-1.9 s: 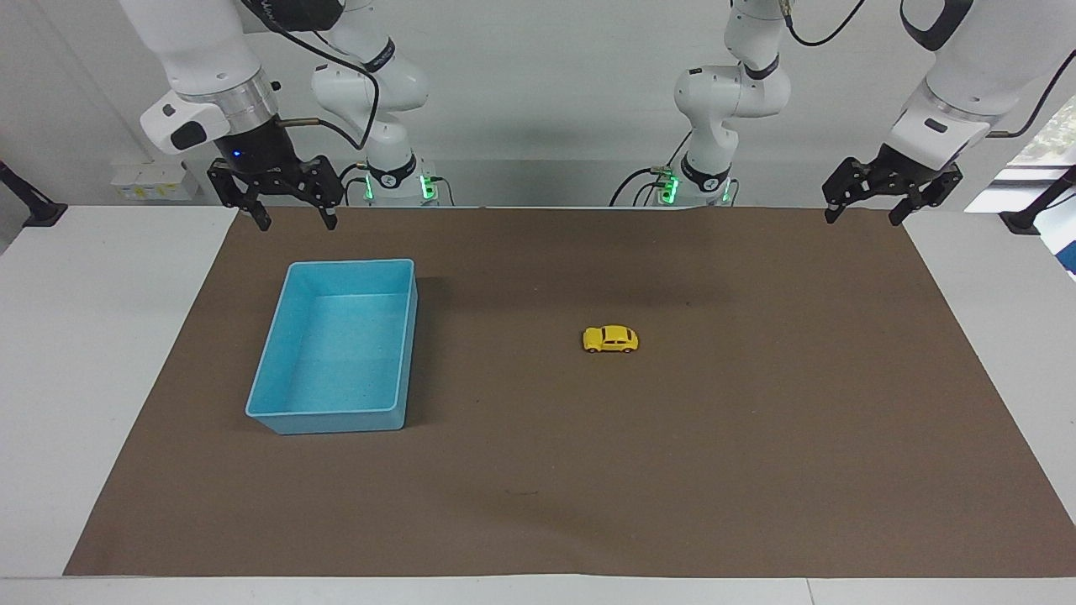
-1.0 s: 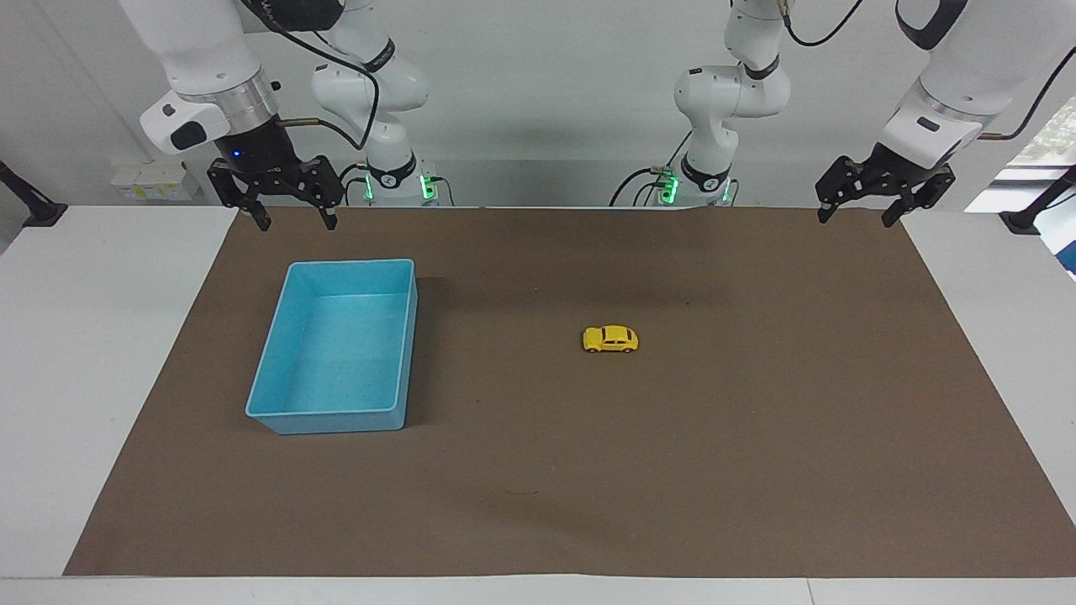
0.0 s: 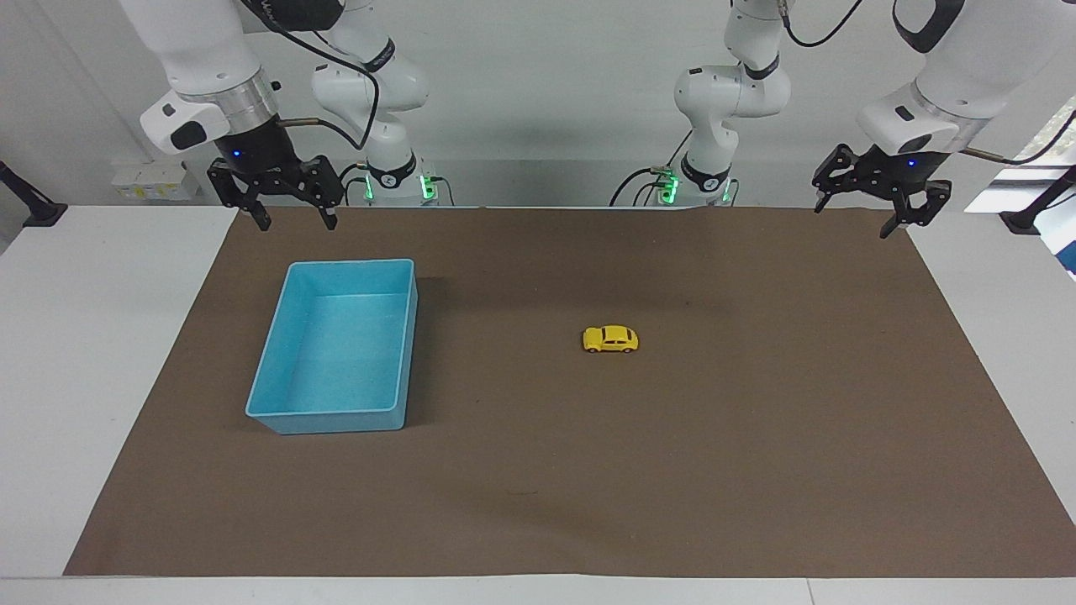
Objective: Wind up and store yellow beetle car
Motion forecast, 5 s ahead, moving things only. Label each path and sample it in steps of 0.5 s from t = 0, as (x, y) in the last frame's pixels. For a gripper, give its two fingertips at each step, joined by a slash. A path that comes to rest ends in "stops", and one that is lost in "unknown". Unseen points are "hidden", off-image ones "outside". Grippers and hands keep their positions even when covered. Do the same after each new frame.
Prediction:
yellow beetle toy car: (610, 339) (610, 339) (610, 339) (610, 339) (610, 339) (610, 339) (610, 339) (610, 339) (612, 340) (614, 341) (635, 343)
robot's left gripper: (823, 207)/(881, 235) (812, 223)/(859, 260) (787, 236)/(826, 277) (746, 265)/(776, 307) (682, 297)/(701, 338) (630, 311)/(644, 348) (608, 321)/(621, 357) (606, 326)/(618, 362) (604, 326)/(616, 359) (607, 333)/(613, 351) (628, 334)/(634, 352)

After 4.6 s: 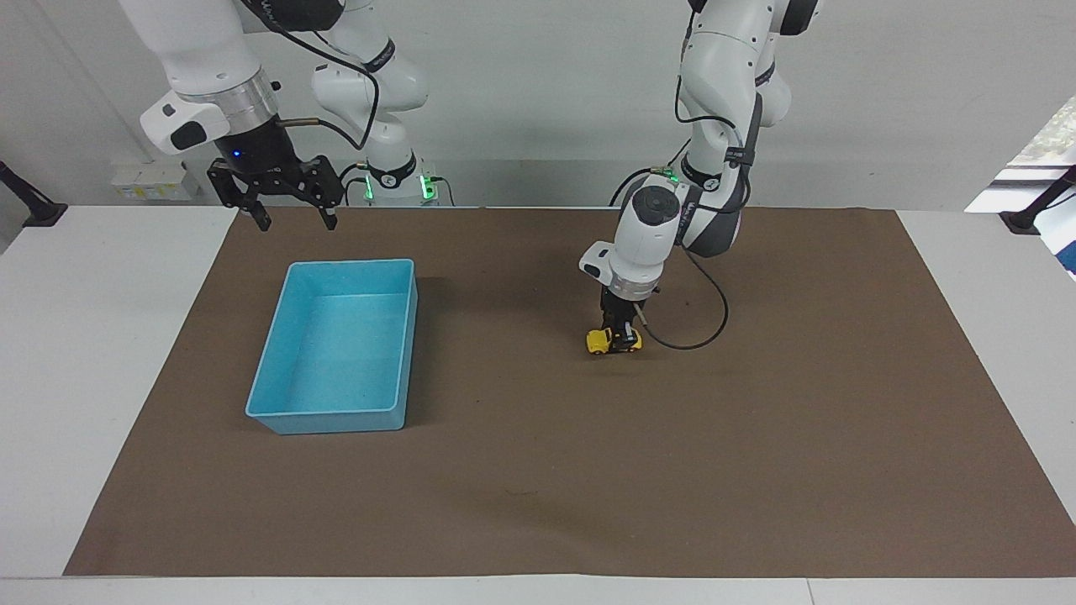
yellow beetle toy car: (614, 341) (637, 343) (666, 346) (684, 346) (701, 346) (678, 340) (615, 329) (511, 316) (444, 309) stops
robot's left gripper: (608, 334)/(614, 351) (632, 335)/(638, 352) (661, 338)/(667, 356) (681, 339)/(687, 356) (699, 339)/(705, 357) (707, 335)/(712, 354) (714, 295)/(730, 337) (744, 300)/(790, 332) (787, 297)/(845, 309) (817, 263)/(875, 265) (822, 257)/(880, 258)
robot's right gripper: (269, 226)/(330, 225) (269, 226)/(330, 225) (269, 226)/(330, 225) (269, 226)/(330, 225) (269, 226)/(330, 225) (269, 226)/(330, 225) (269, 226)/(330, 225) (269, 226)/(330, 225) (265, 225)/(327, 225) (269, 220)/(329, 220) (318, 221)/(375, 200)

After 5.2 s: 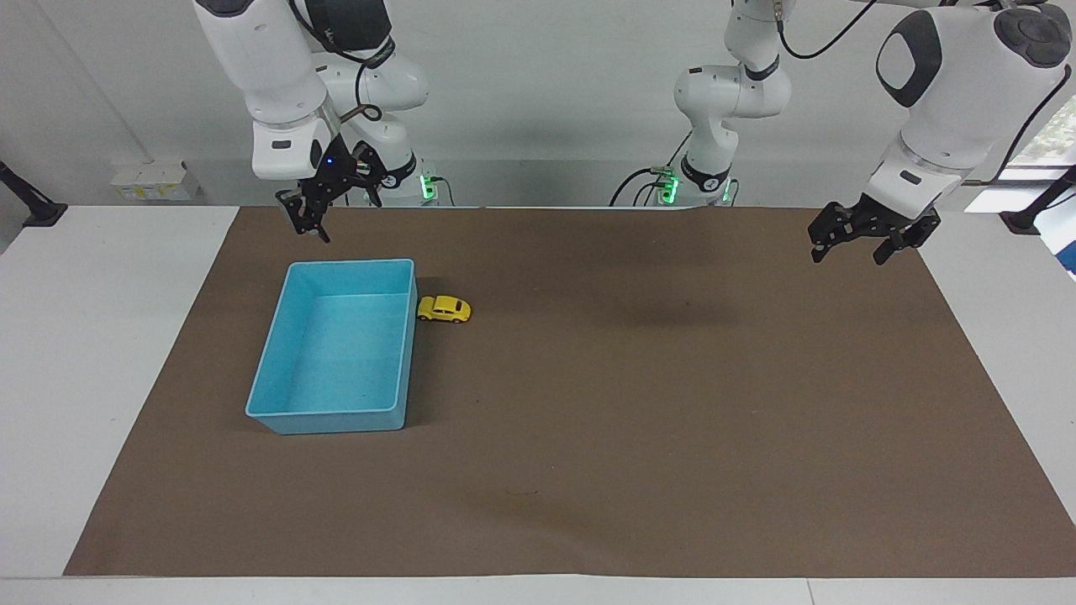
yellow beetle toy car: (444, 309) (444, 309) (444, 309) (444, 309) (444, 309) (444, 309) (444, 309) (444, 308) (452, 310) (470, 317) (458, 299)
robot's right gripper: (327, 236)/(375, 204) (368, 282)/(394, 241) (412, 316)/(428, 274) (445, 322)/(455, 283) (443, 317)/(454, 280) (455, 315)/(463, 280) (453, 320)/(462, 286) (455, 314)/(460, 297) (463, 322)/(467, 304) (484, 327)/(489, 309) (469, 309)/(475, 290)

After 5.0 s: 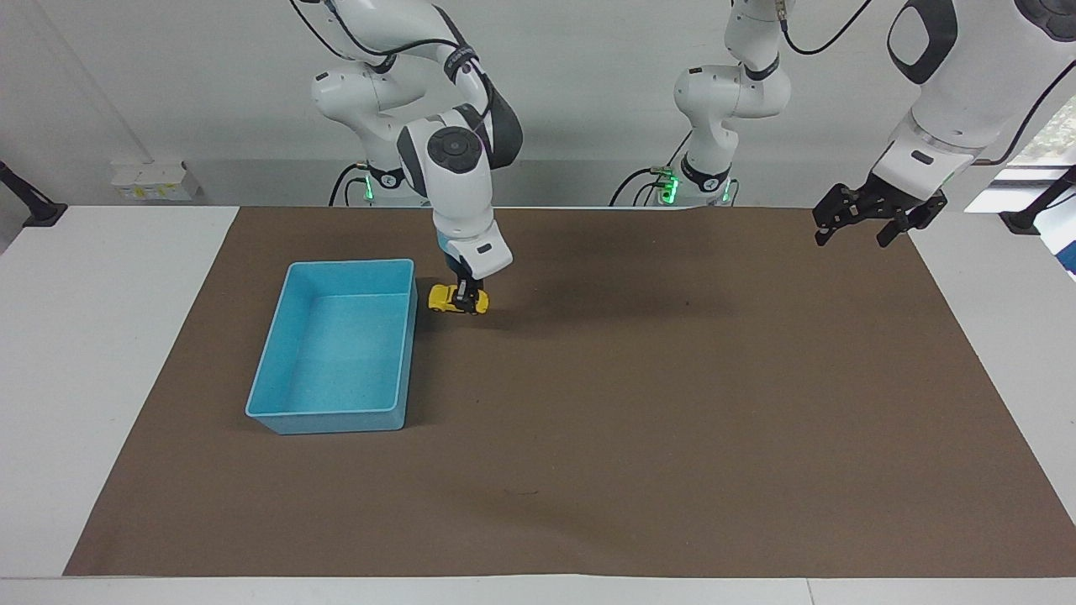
yellow beetle toy car: (459, 299) (412, 296) (377, 298) (355, 305) (346, 318) (344, 331) (351, 340) stops
robot's right gripper: (470, 310)/(476, 290) (424, 305)/(428, 284) (380, 309)/(383, 288) (367, 314)/(372, 292) (347, 326)/(355, 306) (355, 339)/(363, 320) (362, 350)/(369, 331) (355, 355)/(371, 319) (334, 335)/(359, 294) (305, 288)/(346, 251) (302, 264)/(358, 235)

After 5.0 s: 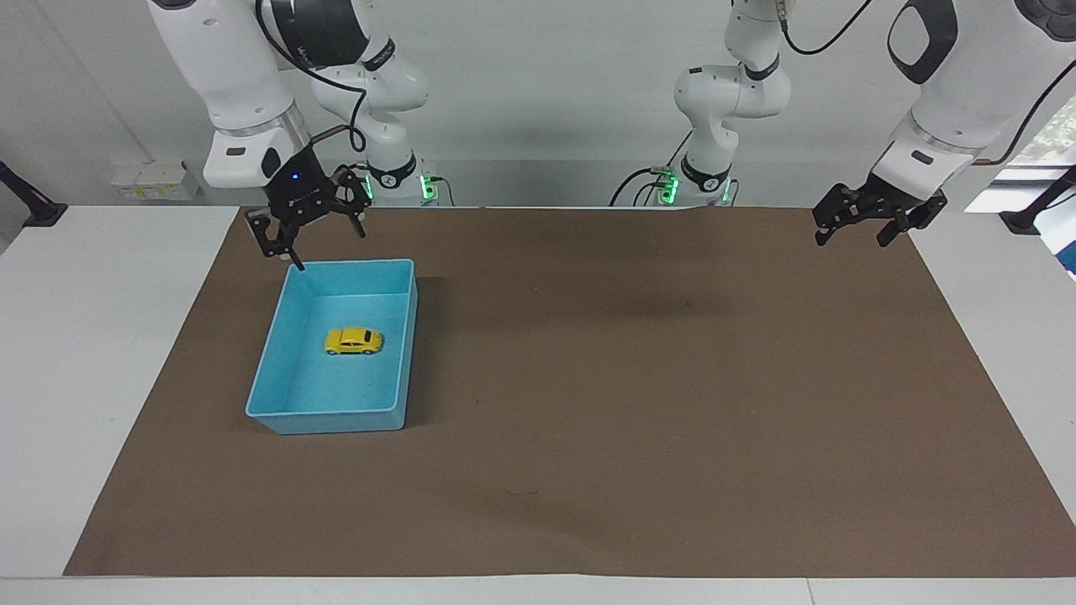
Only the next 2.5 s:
robot's right gripper: (303, 265)/(358, 235) (273, 229)/(335, 214) (239, 214)/(302, 204) (235, 211)/(300, 202) (226, 207)/(293, 200) (222, 205)/(289, 198)

